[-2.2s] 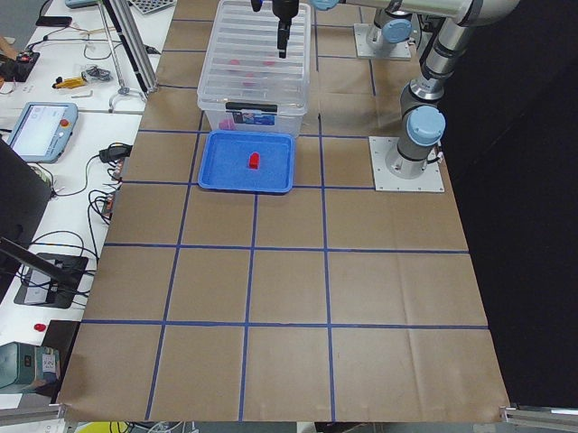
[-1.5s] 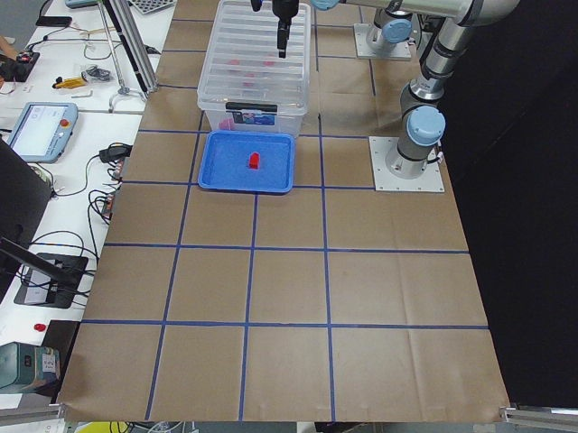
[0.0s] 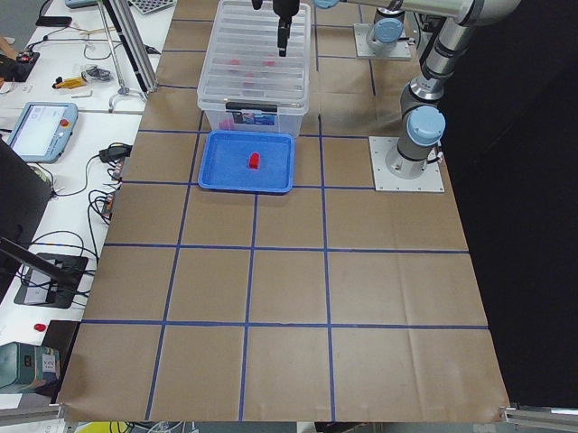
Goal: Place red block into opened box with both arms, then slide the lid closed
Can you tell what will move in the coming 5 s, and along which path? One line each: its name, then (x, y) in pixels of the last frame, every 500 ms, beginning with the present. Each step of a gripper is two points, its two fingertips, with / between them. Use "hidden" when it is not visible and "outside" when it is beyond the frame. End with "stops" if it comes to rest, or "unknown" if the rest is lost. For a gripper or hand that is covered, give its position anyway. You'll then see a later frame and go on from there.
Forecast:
clear ribbed plastic lid: (258, 51) (258, 49) (258, 47) (259, 43) (259, 40) (260, 35) (260, 29) (261, 24) (262, 21) stops
robot's left gripper: (282, 58)/(285, 42) (284, 59)/(287, 42) (285, 60)/(288, 43) (285, 60)/(288, 43) (282, 62)/(289, 46) (275, 78)/(291, 64) (264, 97)/(288, 89) (253, 126)/(279, 125) (247, 145)/(271, 144) (244, 156)/(267, 156) (242, 160)/(265, 160)
robot's right gripper: outside (268, 7)/outside (271, 11)/outside (273, 10)/outside (273, 7)/outside (274, 2)/outside outside outside outside outside outside

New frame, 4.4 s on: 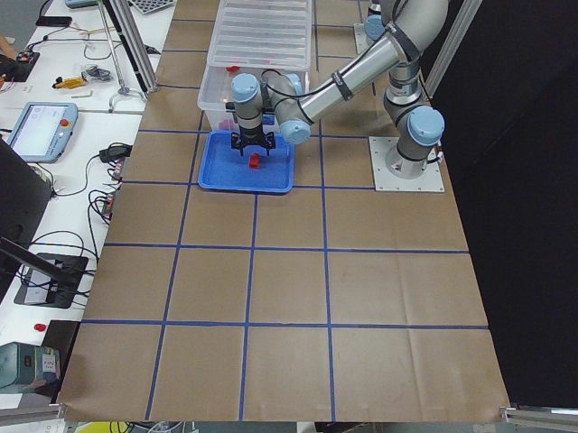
red block: (254, 161) (254, 161) (253, 159) (252, 152) (257, 128) (264, 93) (264, 94) (263, 97) (262, 100) hidden hidden
robot's left gripper: (245, 155)/(268, 155) (243, 159)/(265, 160) (247, 163)/(258, 163) (248, 160)/(256, 160) (255, 133)/(264, 133) (260, 98)/(270, 98) (265, 85)/(274, 85) (264, 99)/(272, 98) (261, 112)/(269, 111) (261, 120)/(269, 119) (255, 116)/(275, 115)

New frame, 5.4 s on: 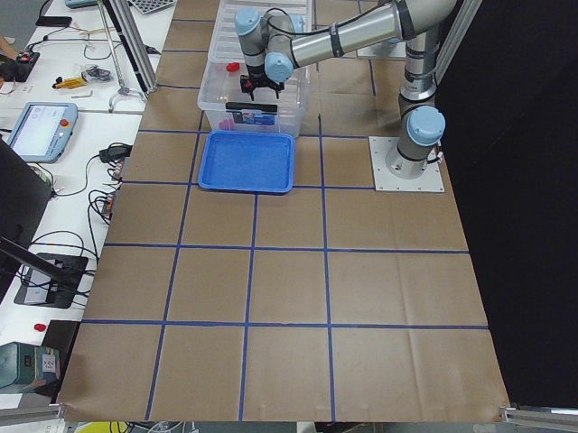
robot's left gripper: (255, 101)/(277, 99) (262, 76)/(286, 74) (262, 70)/(287, 66) (268, 72)/(288, 61) (274, 72)/(281, 55) stops

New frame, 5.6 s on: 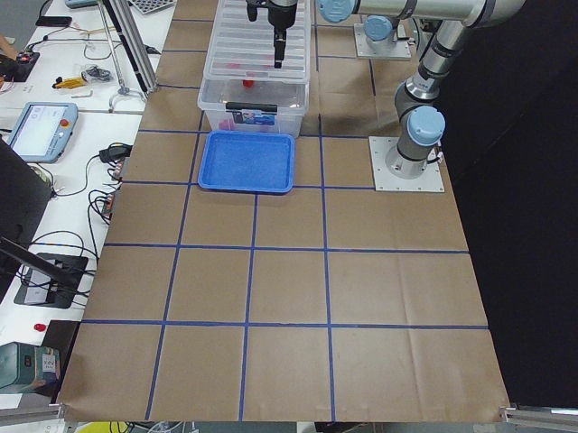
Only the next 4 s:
clear ribbed plastic lid: (261, 30) (259, 37) (259, 42) (258, 46) stops
robot's right gripper: outside outside (275, 4)/outside (274, 7)/outside (272, 4)/outside outside outside outside outside

